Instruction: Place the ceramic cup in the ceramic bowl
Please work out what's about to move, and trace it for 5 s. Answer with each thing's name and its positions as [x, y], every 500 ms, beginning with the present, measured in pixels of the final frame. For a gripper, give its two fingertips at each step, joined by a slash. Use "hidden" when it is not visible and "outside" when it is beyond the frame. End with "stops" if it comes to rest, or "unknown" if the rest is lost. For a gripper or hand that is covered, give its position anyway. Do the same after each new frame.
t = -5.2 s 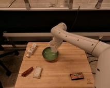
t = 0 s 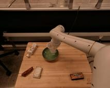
white ceramic cup: [52, 48] [52, 48] [51, 48] [51, 48] [51, 48] [51, 49] [50, 49] [50, 50] [50, 51] [51, 52] [51, 52]
robot's right gripper: [55, 50]/[54, 49] [55, 50]/[54, 49] [55, 50]/[54, 49] [55, 50]/[54, 49] [55, 50]/[54, 49] [54, 50]/[54, 50] [54, 51]/[53, 50] [54, 53]/[51, 51] [57, 55]/[48, 50] [57, 55]/[48, 50] [59, 55]/[49, 49]

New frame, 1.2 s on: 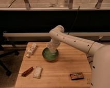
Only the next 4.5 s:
white ceramic cup: [51, 48] [51, 48] [51, 48] [51, 49] [50, 49] [50, 50] [51, 52] stops
robot's right gripper: [55, 50]/[54, 49] [55, 50]/[54, 49] [54, 50]/[54, 50] [54, 51]/[53, 50] [53, 51]/[53, 51] [55, 54]/[50, 51] [57, 55]/[48, 50] [58, 55]/[48, 50] [60, 54]/[51, 47] [61, 53]/[52, 47]

